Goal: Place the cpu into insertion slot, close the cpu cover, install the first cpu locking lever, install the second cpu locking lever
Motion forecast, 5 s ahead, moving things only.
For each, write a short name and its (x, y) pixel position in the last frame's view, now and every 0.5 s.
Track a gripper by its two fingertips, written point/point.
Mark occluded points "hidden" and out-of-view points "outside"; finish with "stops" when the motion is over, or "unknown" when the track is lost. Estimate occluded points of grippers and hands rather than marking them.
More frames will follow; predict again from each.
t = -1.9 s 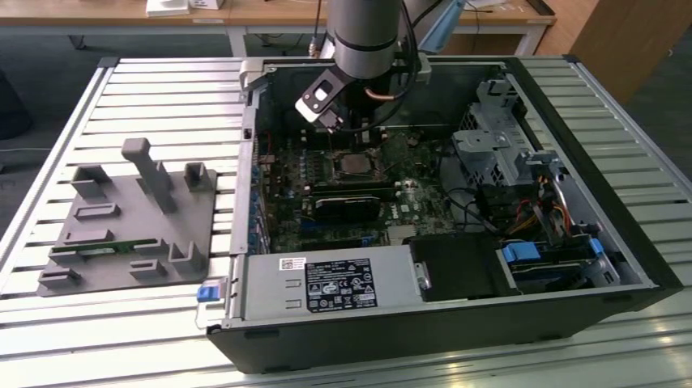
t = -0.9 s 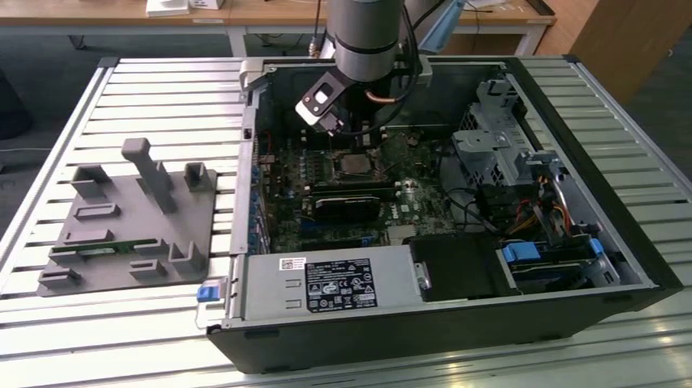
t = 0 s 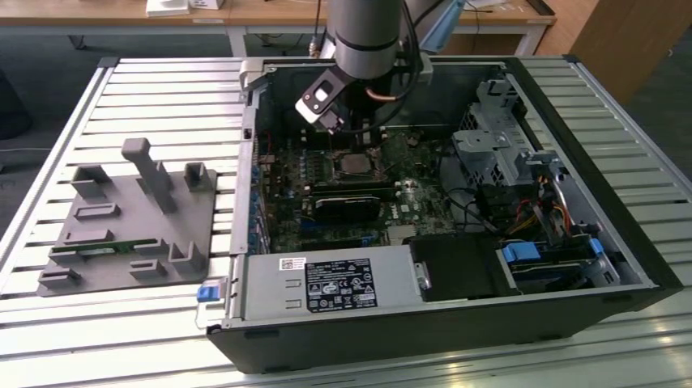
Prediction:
gripper: (358, 157)/(358, 156) (358, 156)/(358, 155) (358, 154)/(358, 153) (359, 149)/(358, 148) (359, 142)/(359, 141) (359, 138)/(359, 137) (360, 141)/(360, 140) (366, 141)/(365, 140) (376, 141)/(376, 140) (379, 142)/(379, 141) (387, 142)/(386, 141)

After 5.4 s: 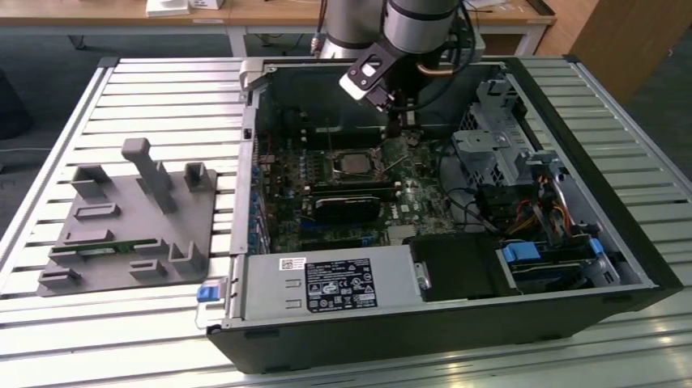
gripper: (392, 142)/(392, 142) (398, 143)/(397, 142) (402, 142)/(402, 141) (407, 142)/(407, 141) (411, 142)/(411, 141) (415, 142)/(415, 141) (417, 144)/(417, 143) (416, 148)/(416, 147) (413, 149)/(412, 148) (403, 150)/(403, 149) (393, 150)/(393, 149)

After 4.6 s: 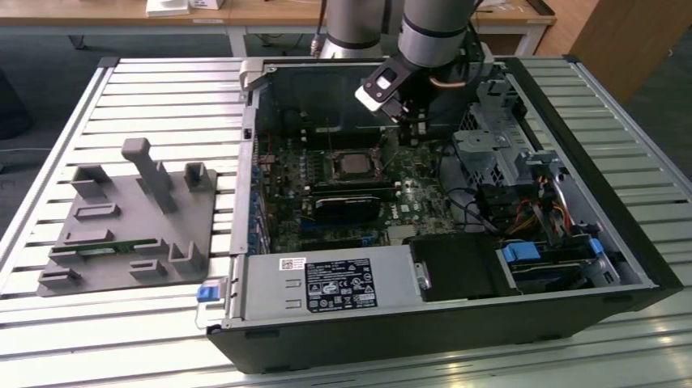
metal cpu locking lever: (389, 161) (383, 159) (374, 159) (366, 161) (361, 165) (360, 168) (359, 169) stops
gripper: (401, 150)/(401, 149) (392, 150)/(391, 149) (386, 151)/(386, 150) (384, 151)/(384, 150) (382, 153)/(382, 152) (379, 155)/(379, 154) (368, 157)/(368, 156) (366, 160)/(366, 159) (364, 160)/(364, 159) (355, 162)/(355, 161) (350, 165)/(349, 164)

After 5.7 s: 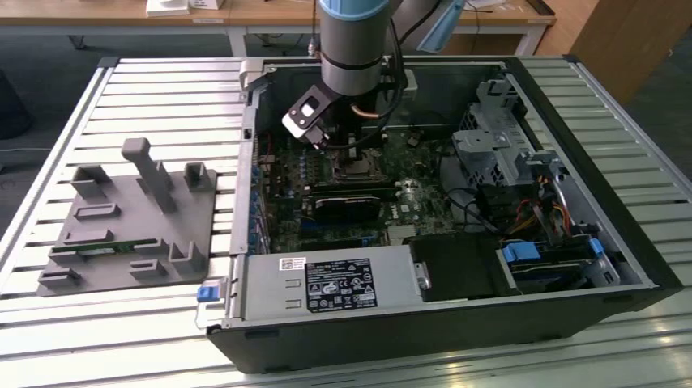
gripper: (346, 168)/(345, 167) (345, 170)/(345, 169) (347, 170)/(346, 169) (347, 168)/(347, 167) (348, 165)/(348, 165) (351, 165)/(351, 164) (353, 165)/(353, 164) (354, 165)/(354, 164) (354, 165)/(354, 164) (355, 162)/(354, 162) (355, 158)/(355, 157)

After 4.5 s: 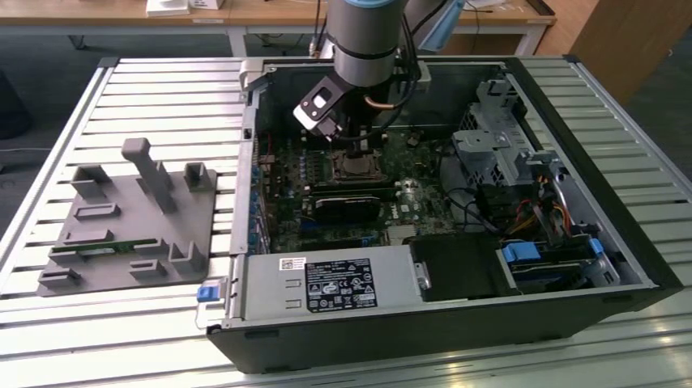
gripper: (355, 162)/(354, 162) (355, 158)/(355, 157) (356, 152)/(356, 151) (356, 148)/(356, 147) (356, 148)/(355, 147) (355, 148)/(354, 147) (354, 148)/(353, 147) stops

